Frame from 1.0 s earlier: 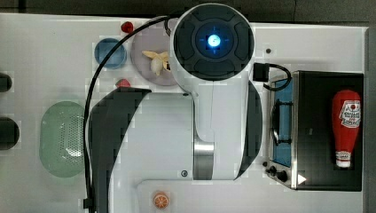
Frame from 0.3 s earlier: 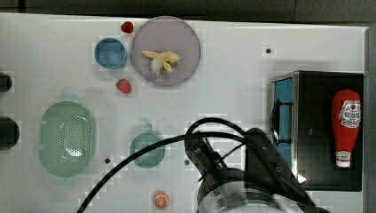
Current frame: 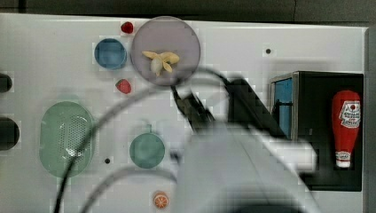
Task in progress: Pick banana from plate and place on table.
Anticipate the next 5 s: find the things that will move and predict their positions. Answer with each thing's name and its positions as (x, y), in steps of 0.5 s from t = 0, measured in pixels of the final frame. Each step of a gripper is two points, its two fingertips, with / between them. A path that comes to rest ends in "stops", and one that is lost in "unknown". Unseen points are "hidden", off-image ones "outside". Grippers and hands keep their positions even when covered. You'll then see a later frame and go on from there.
gripper: (225, 143)/(195, 103) (175, 93)/(152, 69) (176, 86)/(159, 63) (181, 59)/(169, 34) (169, 68)/(159, 46) (165, 72)/(155, 52) (167, 68)/(160, 52) (164, 59)/(161, 52) (160, 60)/(157, 51) (159, 50)/(154, 39) (186, 80)/(179, 67)

